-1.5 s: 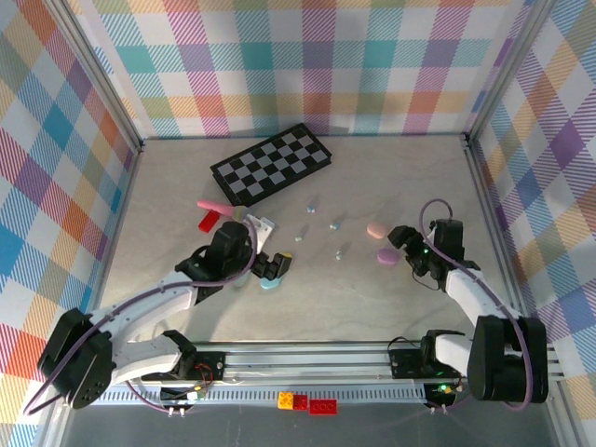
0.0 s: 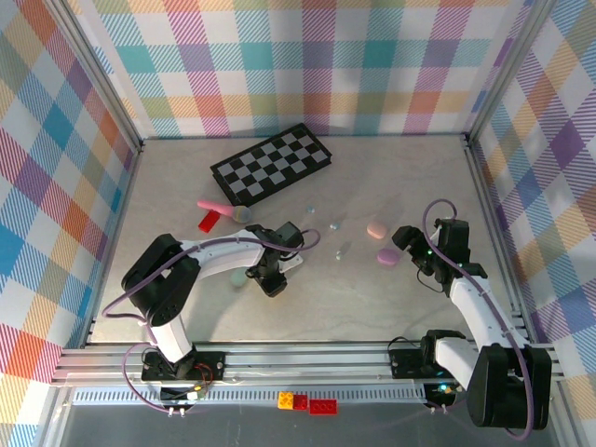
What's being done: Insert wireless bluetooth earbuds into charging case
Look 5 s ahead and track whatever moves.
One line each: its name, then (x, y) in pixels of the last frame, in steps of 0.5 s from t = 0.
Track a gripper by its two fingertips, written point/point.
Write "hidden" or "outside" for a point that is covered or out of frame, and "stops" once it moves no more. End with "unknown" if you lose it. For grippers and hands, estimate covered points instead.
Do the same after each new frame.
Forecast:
blue charging case: hidden hidden (311, 255) (320, 250) (324, 243) (330, 225) (332, 213) stops
robot's left gripper: (266, 277)/(274, 290) (285, 263)/(292, 274) (313, 249)/(317, 261) (321, 245)/(325, 258) (320, 243)/(326, 258) (309, 218)/(329, 249) (320, 213)/(333, 239) (331, 209)/(338, 227) (334, 207)/(341, 226) stops
robot's right gripper: (402, 235)/(420, 251) (388, 235)/(405, 249) (346, 240)/(361, 247) (322, 243)/(336, 249) (325, 243)/(329, 245) (333, 217)/(335, 220) (338, 200)/(337, 205) (340, 199)/(338, 203) (341, 204)/(340, 208) stops

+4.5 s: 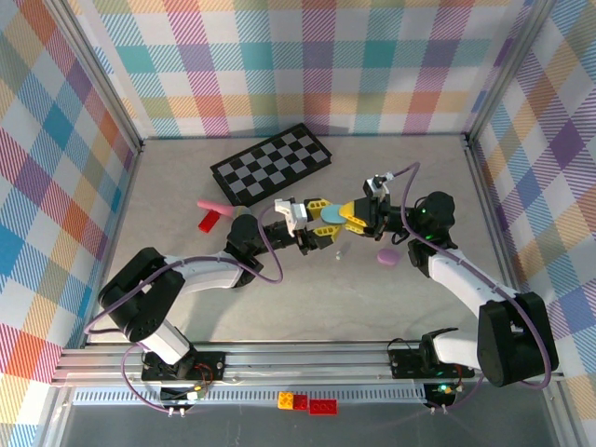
blue charging case: (333, 214) (332, 215) (332, 215) (331, 216) (326, 221) (319, 227) (318, 227) (317, 227) (315, 225) (311, 224) (309, 223)
robot's left gripper: (337, 208)/(342, 227) (338, 209)/(343, 227) (338, 210)/(343, 227) (339, 214)/(342, 226) (329, 218)/(332, 229) (323, 227)/(327, 238) (322, 228)/(325, 239) (322, 227)/(325, 239) (320, 229)/(324, 240) (317, 228)/(320, 240) (315, 226)/(319, 237)
robot's right gripper: (341, 205)/(339, 209) (340, 205)/(338, 209) (340, 205)/(338, 209) (340, 205)/(338, 210) (346, 197)/(351, 207) (325, 232)/(347, 205) (323, 228)/(345, 197) (322, 229)/(343, 198) (322, 214)/(348, 186) (321, 212)/(348, 184) (358, 196)/(386, 191)

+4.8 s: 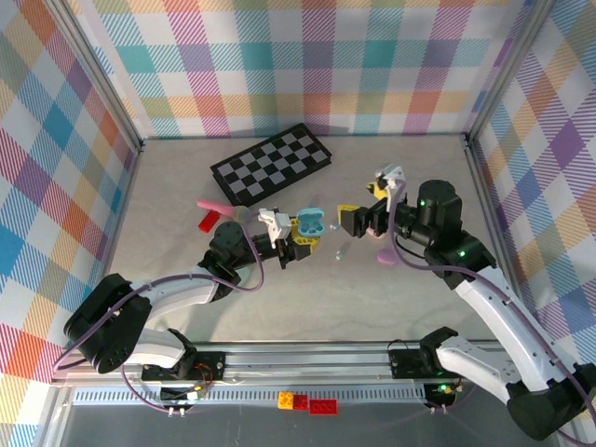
blue charging case: (310, 223) (306, 224) (296, 224) stops
blue earbud: (333, 226) (333, 226) (333, 226) (333, 226) (330, 226) (328, 226) (326, 227) (334, 234) (341, 241) (350, 250) (353, 256)
robot's left gripper: (316, 227)/(320, 238) (310, 229)/(315, 240) (299, 227)/(305, 238) stops
robot's right gripper: (344, 201)/(373, 182) (351, 206)/(375, 211) (344, 220)/(354, 227) (336, 217)/(345, 225) (333, 217)/(341, 224) (330, 216)/(336, 221) (326, 218)/(333, 223) (328, 220)/(332, 223) (336, 222)/(340, 223) (356, 246)/(361, 246) (357, 252)/(364, 252)

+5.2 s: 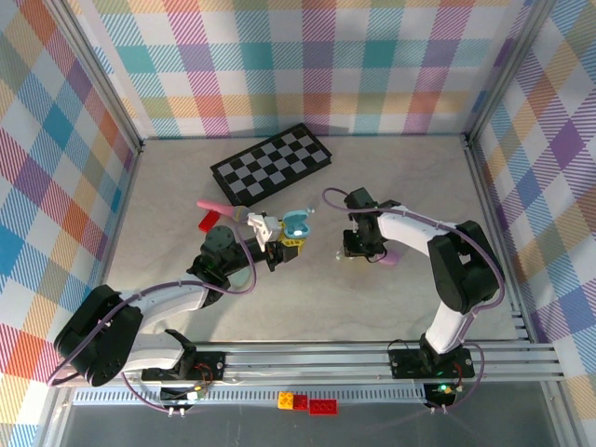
blue earbud: (351, 256) (348, 255) (346, 251) (346, 251) (346, 251) hidden hidden hidden (303, 221) (299, 224) (294, 227)
robot's right gripper: (354, 251)/(361, 250) (349, 248)/(357, 247) (343, 241)/(354, 240) (344, 241)/(354, 240) (343, 245)/(351, 242) (345, 245)/(353, 241) (345, 245)/(350, 242) (339, 226)/(344, 225) (318, 219)/(321, 218) (299, 217)/(302, 216) (298, 219)/(302, 218)

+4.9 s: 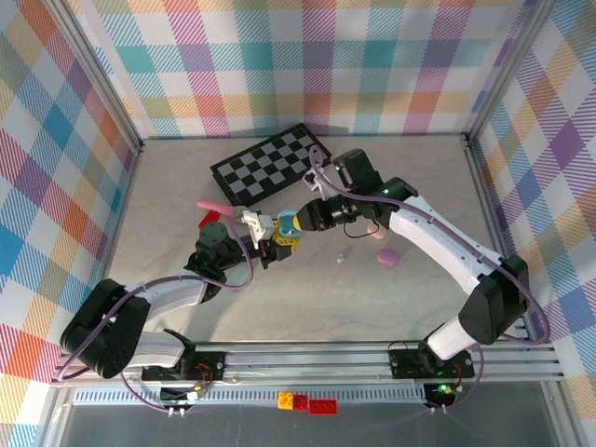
blue charging case: (291, 223) (290, 223) (285, 221) (269, 214) (251, 211) (232, 210) (232, 210) (233, 210) (252, 211) (271, 212) (285, 211)
blue earbud: (294, 227) (293, 227) (289, 226) (274, 218) (256, 213) (238, 211) (239, 212) (240, 212) (259, 213) (278, 214) (290, 215)
robot's left gripper: (295, 227)/(299, 238) (294, 227)/(299, 238) (290, 223)/(295, 234) (272, 217)/(278, 226) (255, 212)/(262, 221) (236, 211)/(245, 219) (235, 212)/(244, 220) (236, 213)/(245, 221) (240, 216)/(249, 224) (265, 214)/(273, 223) (293, 213)/(300, 224)
robot's right gripper: (298, 219)/(302, 218) (296, 220)/(302, 218) (299, 217)/(310, 212) (317, 202)/(332, 202) (312, 199)/(323, 196) (306, 204)/(314, 199) (309, 204)/(316, 200) (312, 206)/(316, 203) (315, 209)/(319, 207) (316, 200)/(321, 198) (298, 200)/(302, 199)

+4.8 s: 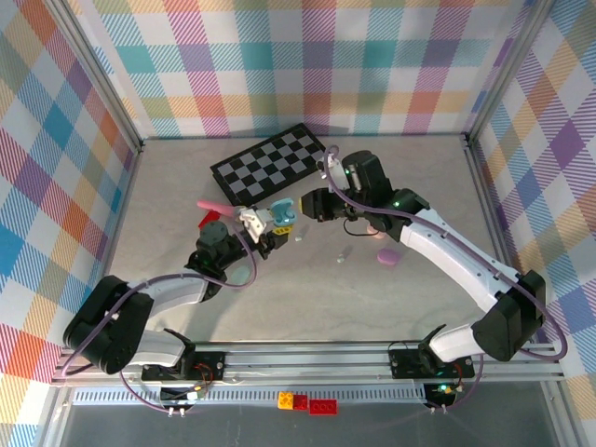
blue charging case: (283, 212) (288, 210) (292, 208) stops
blue earbud: (290, 215) hidden hidden hidden hidden (303, 207) (302, 207) (301, 206) hidden hidden hidden
robot's left gripper: (286, 215)/(293, 225) (298, 208)/(305, 218) (298, 209)/(305, 219) (297, 209)/(304, 219) (299, 207)/(306, 218) (299, 206)/(306, 217) (297, 206)/(304, 216) (297, 203)/(304, 214) (297, 204)/(304, 215) (296, 202)/(303, 213) (295, 199)/(302, 210)
robot's right gripper: (304, 199)/(308, 198) (293, 203)/(297, 202) (290, 205)/(294, 205) (290, 204)/(296, 203) (293, 201)/(301, 200) (292, 183)/(302, 180) (292, 184)/(300, 181) (304, 185)/(312, 182) (296, 182)/(305, 179) (303, 192)/(321, 191) (291, 196)/(296, 199)

